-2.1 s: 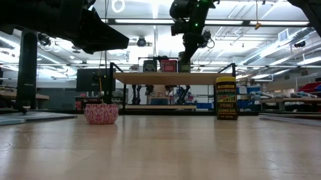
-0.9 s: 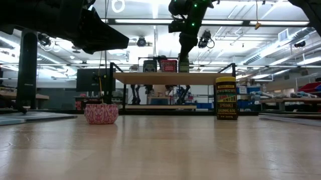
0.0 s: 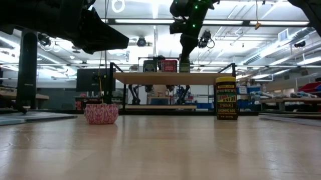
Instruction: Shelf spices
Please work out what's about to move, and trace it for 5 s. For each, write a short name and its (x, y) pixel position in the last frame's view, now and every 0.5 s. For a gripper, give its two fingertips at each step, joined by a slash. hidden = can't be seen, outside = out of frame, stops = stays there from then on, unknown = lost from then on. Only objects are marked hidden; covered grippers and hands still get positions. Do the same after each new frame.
yellow-lidded seasoning jar: (227, 98) (227, 98) (227, 98) (227, 98) (227, 98) (227, 98) (226, 98) (220, 89) (206, 54) (202, 43) (206, 56)
robot's right gripper: (182, 60)/(182, 60) (181, 60)/(181, 60) (186, 44)/(186, 44) (212, 19)/(208, 25) (225, 53)/(218, 58) (229, 78)/(223, 81) (233, 91)/(227, 94) (230, 89)/(226, 92) (210, 47)/(207, 52) (205, 37)/(206, 40) (204, 51)/(207, 53)

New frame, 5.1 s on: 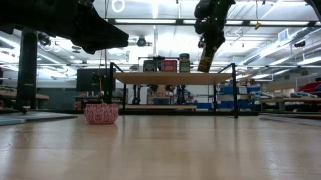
robot's left gripper: (128, 44)/(128, 38) (129, 39)/(129, 33) (130, 4)/outside outside outside outside outside outside outside outside outside
robot's right gripper: (206, 54)/(209, 56) (205, 59)/(208, 61) (206, 59)/(209, 61) (206, 59)/(208, 61) (206, 59)/(208, 61) (203, 64)/(206, 65) (208, 60)/(209, 62) (208, 59)/(210, 61) (207, 59)/(208, 60) (199, 39)/(201, 41) (202, 42)/(202, 42)

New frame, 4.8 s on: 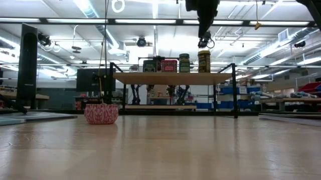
robot's left gripper: outside outside outside outside outside outside outside outside outside outside (74, 22)/(70, 15)
robot's right gripper: (200, 35)/(200, 37) (207, 54)/(207, 54) (205, 65)/(205, 65) (207, 67)/(207, 67) (209, 67)/(209, 67) (206, 67)/(206, 67) (194, 56)/(194, 56) outside outside outside (264, 5)/(264, 5)

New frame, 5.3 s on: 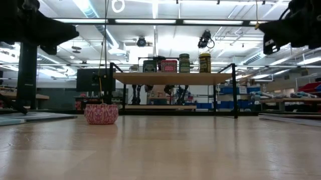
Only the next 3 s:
robot's left gripper: (78, 33)/(75, 28) (85, 47)/(84, 46) (85, 60)/(85, 60) stops
robot's right gripper: (259, 24)/(259, 24) (250, 41)/(250, 41) (247, 53)/(247, 53) (248, 58)/(247, 58) stops

